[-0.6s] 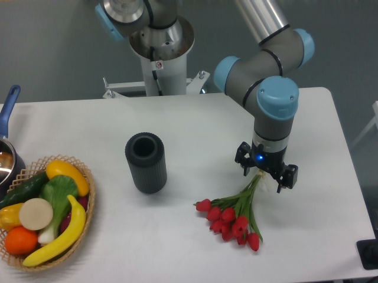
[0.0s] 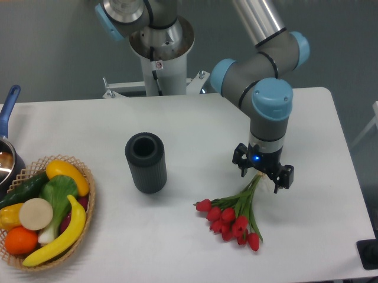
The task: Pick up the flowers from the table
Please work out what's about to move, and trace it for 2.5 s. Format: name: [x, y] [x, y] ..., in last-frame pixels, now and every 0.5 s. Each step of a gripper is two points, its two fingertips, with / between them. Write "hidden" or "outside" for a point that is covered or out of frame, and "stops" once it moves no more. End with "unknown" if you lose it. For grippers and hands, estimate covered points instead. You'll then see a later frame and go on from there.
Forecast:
bunch of red tulips: [239, 209] [239, 209] [239, 209] [244, 208] [255, 205] [262, 203]
black two-finger gripper: [243, 176]/[276, 193] [238, 184]/[267, 198] [233, 192]/[258, 204] [236, 194]/[256, 204] [251, 191]/[264, 197] [260, 190]/[268, 193]

